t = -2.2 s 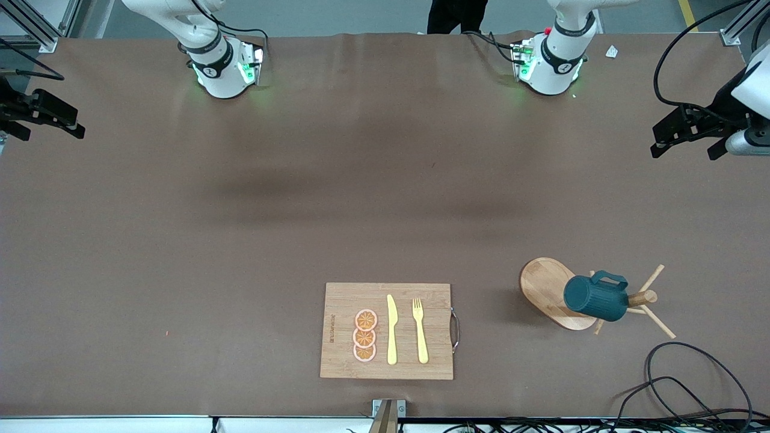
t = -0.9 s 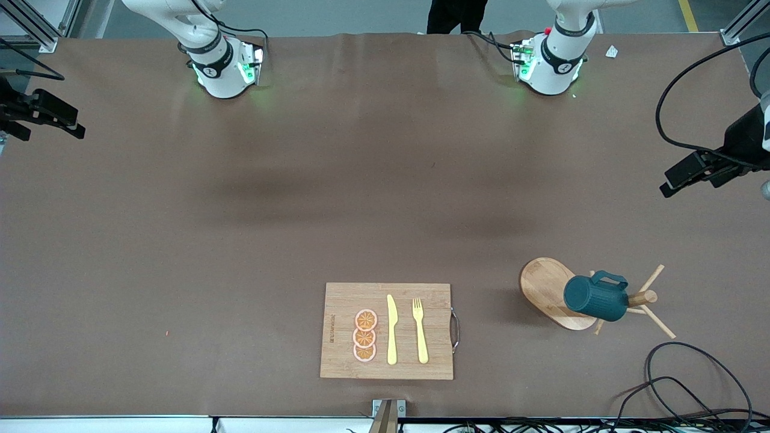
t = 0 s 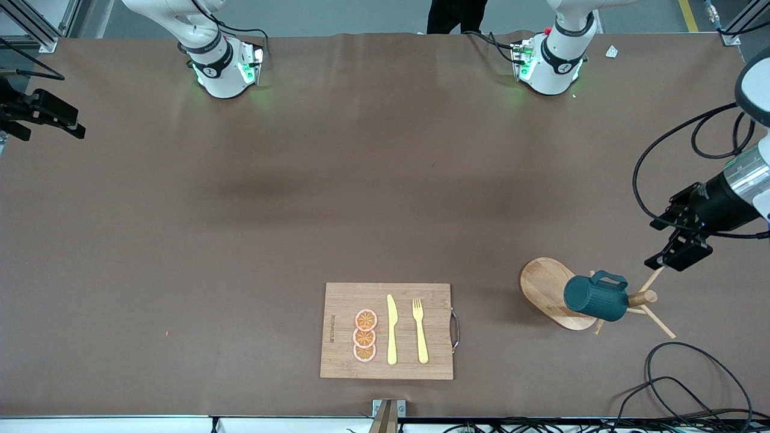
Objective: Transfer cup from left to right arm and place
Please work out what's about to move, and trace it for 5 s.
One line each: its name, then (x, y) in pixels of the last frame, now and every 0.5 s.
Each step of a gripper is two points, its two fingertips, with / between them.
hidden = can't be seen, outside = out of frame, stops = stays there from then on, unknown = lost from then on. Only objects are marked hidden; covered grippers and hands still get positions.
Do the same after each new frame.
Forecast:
dark teal cup: (596, 296) (596, 296) (596, 296) (596, 296) (596, 296) (596, 296) (595, 296) (594, 297) (589, 299) (556, 294) (498, 277)
robot's left gripper: (650, 266)/(653, 230) (636, 298)/(621, 259) (629, 298)/(612, 260) (624, 301)/(608, 263) (618, 309)/(602, 272) (612, 310)/(597, 274) (611, 314)/(595, 278) (607, 317)/(592, 282) (603, 317)/(589, 286) (570, 316)/(561, 284) (494, 294)/(501, 267)
robot's right gripper: (31, 136)/(82, 134) (31, 136)/(82, 134) (31, 136)/(82, 134) (31, 136)/(82, 134) (30, 136)/(81, 134) (27, 136)/(79, 134) (26, 139)/(77, 137) (24, 144)/(75, 143) (18, 155)/(69, 154) (28, 169)/(78, 167) (35, 161)/(83, 160)

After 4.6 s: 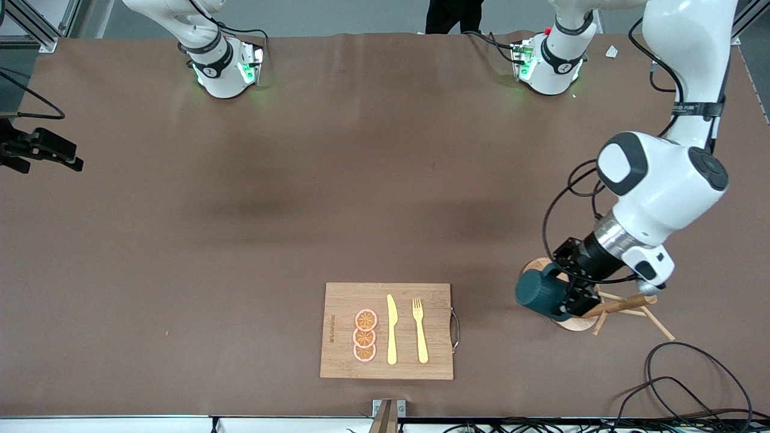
dark teal cup: (544, 292) (481, 271) (419, 249) (362, 229) (348, 216) (339, 209) stops
robot's left gripper: (554, 312)/(546, 281) (467, 286)/(479, 262) (378, 262)/(401, 246) (343, 227)/(370, 218) (331, 214)/(359, 212) (325, 209)/(353, 212) (325, 200)/(355, 204) (333, 174)/(364, 170) (330, 145)/(362, 135) (377, 145)/(411, 124) (468, 186)/(506, 161)
robot's right gripper: (30, 169)/(79, 167) (35, 161)/(83, 160) (58, 173)/(102, 175) (65, 174)/(108, 179) (90, 187)/(131, 192) (117, 188)/(156, 197) (142, 191)/(179, 201) (171, 190)/(207, 200) (204, 190)/(240, 196) (227, 189)/(261, 194) (269, 193)/(301, 200)

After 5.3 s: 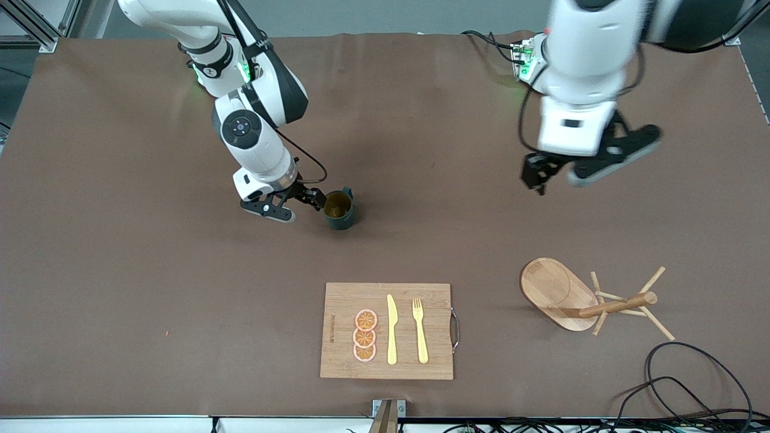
dark teal cup: (339, 209) (339, 209) (340, 209) (338, 208) (314, 208) (264, 215) (215, 223) (174, 229) stops
robot's left gripper: (539, 191)/(582, 168) (618, 184)/(666, 170) (653, 157)/(703, 154) (639, 148)/(687, 146) (645, 152)/(694, 149) (642, 154)/(692, 151) (644, 154)/(694, 151) (646, 155)/(696, 152) (648, 155)/(698, 152) (653, 156)/(702, 152) (657, 157)/(706, 153)
robot's right gripper: (286, 199)/(317, 207) (305, 202)/(334, 210) (319, 201)/(336, 204) (327, 203)/(328, 203) (303, 209)/(304, 209) (241, 226)/(242, 225) (188, 237)/(189, 235) (162, 242)/(162, 240) (159, 244)/(159, 243) (158, 246)/(159, 243) (145, 247)/(156, 221)

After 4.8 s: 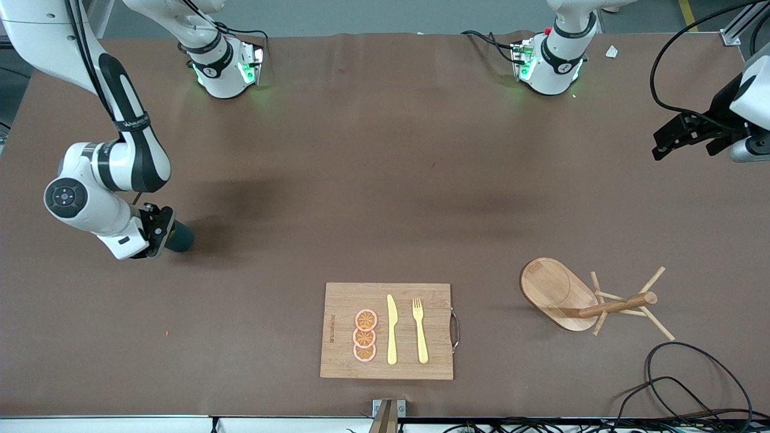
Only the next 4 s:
robot's right gripper: (152, 248)/(159, 230) (121, 234)/(144, 204) (96, 213)/(131, 190) (79, 198)/(121, 182) (36, 183)/(84, 175) (15, 166)/(66, 161) (25, 161)/(75, 163) (32, 160)/(83, 161) (22, 132)/(74, 133)

